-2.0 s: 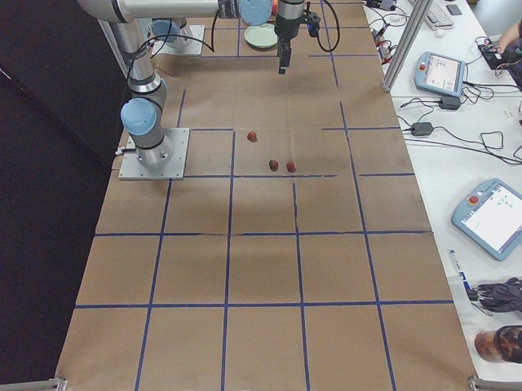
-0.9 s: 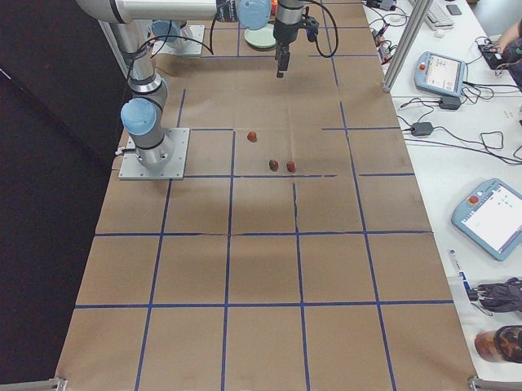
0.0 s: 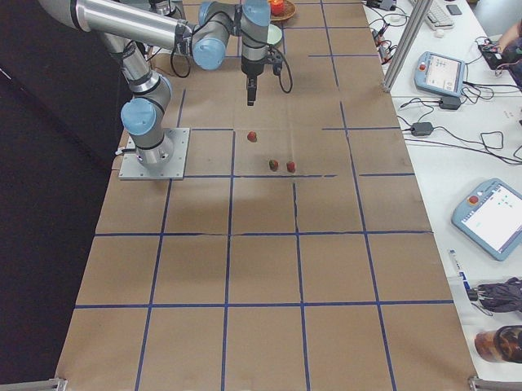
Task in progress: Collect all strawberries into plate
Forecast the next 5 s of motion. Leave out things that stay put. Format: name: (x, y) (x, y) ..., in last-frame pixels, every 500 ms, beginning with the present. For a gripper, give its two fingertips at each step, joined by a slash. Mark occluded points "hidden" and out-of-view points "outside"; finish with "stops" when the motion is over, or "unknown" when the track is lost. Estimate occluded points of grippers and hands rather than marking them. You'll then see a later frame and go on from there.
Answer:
red strawberry: (252, 137) (252, 137) (252, 137) (252, 137) (252, 137) (260, 123) (271, 101) (282, 82) (284, 84) stops
robot's right gripper: (250, 90)/(250, 106) (253, 108)/(253, 124) (253, 122)/(253, 138) (252, 128)/(252, 143) (252, 135)/(252, 140) (264, 126)/(264, 132) (277, 101)/(276, 107) (282, 80)/(282, 85) (285, 83)/(284, 88) (289, 74)/(288, 87) (289, 66)/(288, 81)

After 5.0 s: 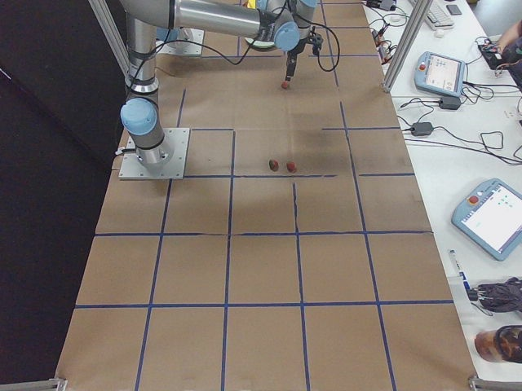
red strawberry: (285, 85) hidden hidden hidden hidden hidden hidden (283, 74) (274, 51) (266, 30) hidden
dark red strawberry: (273, 165) (273, 165) (273, 165) (273, 165) (273, 165) (273, 165) (273, 165) (274, 158) (278, 138) (281, 118) (280, 105)
robot's left gripper: outside/(265, 1) outside/(268, 3) (272, 5)/(272, 16) (280, 35)/(282, 46) (283, 64)/(286, 75) (285, 77)/(288, 87) (285, 81)/(287, 88) (289, 70)/(289, 74) (278, 37)/(278, 41) (267, 28)/(266, 32) (265, 27)/(265, 32)
robot's right gripper: (289, 66)/(287, 81) (279, 66)/(279, 82) (275, 78)/(276, 96) (273, 116)/(274, 134) (273, 138)/(274, 155) (277, 153)/(277, 170) (272, 155)/(273, 171) (274, 161)/(274, 168) (278, 148)/(278, 154) (281, 113)/(281, 119) (278, 87)/(278, 92)

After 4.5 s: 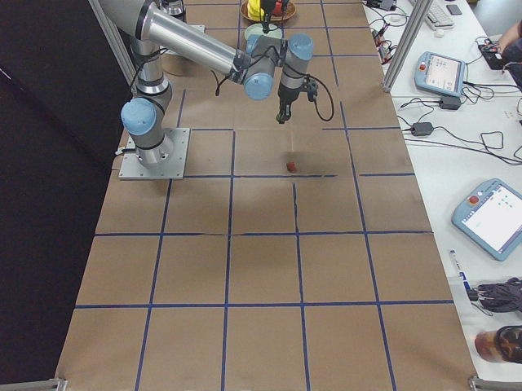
dark red strawberry: (281, 119) (280, 106) (279, 93) (278, 85) (278, 86) (278, 87) (278, 87) (278, 87) (278, 86) (279, 81) (277, 65)
robot's left gripper: (267, 29)/(267, 32) (265, 27)/(265, 32) (267, 20)/(265, 31) (268, 24)/(267, 33) (269, 34)/(269, 41) (271, 50)/(272, 55) (277, 70)/(278, 77) (282, 77)/(282, 86) (280, 80)/(280, 89) (280, 84)/(280, 88) (285, 60)/(285, 63)
robot's right gripper: (281, 115)/(281, 121) (278, 88)/(278, 93) (278, 81)/(278, 86) (279, 82)/(279, 87) (285, 67)/(284, 81) (292, 75)/(292, 90) (298, 106)/(299, 123) (293, 141)/(295, 160) (292, 155)/(294, 174) (294, 160)/(295, 178) (291, 161)/(292, 177)

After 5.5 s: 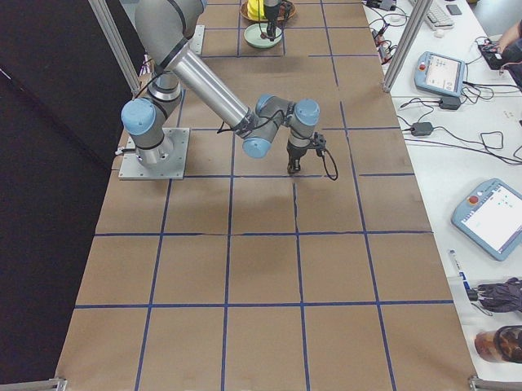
dark red strawberry: (272, 37) (263, 41) hidden hidden hidden hidden hidden (262, 42) stops
red strawberry: (291, 169) (298, 153) (293, 118) (288, 87) (284, 85) (280, 82) (275, 80) (271, 78) (271, 78) hidden hidden
robot's left gripper: (274, 36)/(273, 40) (266, 33)/(265, 39) (268, 27)/(264, 38) (267, 30)/(265, 39) (267, 34)/(267, 40) (267, 40)/(268, 44) (268, 45)/(269, 50) (271, 58)/(270, 66) (275, 70)/(273, 79) (273, 76)/(272, 81) (276, 67)/(275, 70)
robot's right gripper: (290, 166)/(291, 173) (297, 152)/(298, 159) (298, 110)/(298, 115) (286, 84)/(286, 89) (283, 82)/(283, 87) (285, 76)/(284, 88) (291, 68)/(288, 83) (287, 63)/(284, 78) (280, 59)/(280, 75) (273, 57)/(274, 74) (270, 58)/(270, 74)

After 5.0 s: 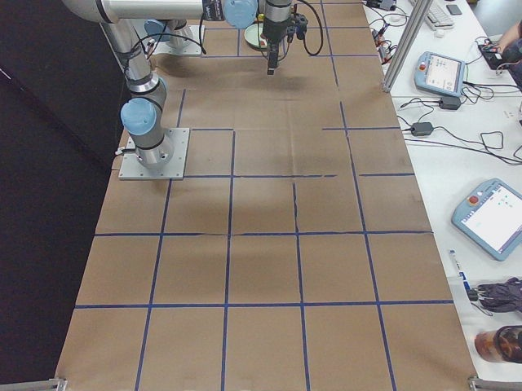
robot's left gripper: (276, 64)/(275, 67) (272, 33)/(271, 37) (266, 27)/(265, 31) (268, 19)/(264, 29) (269, 17)/(265, 28) (269, 4)/(266, 15) outside/(259, 2) outside outside stops

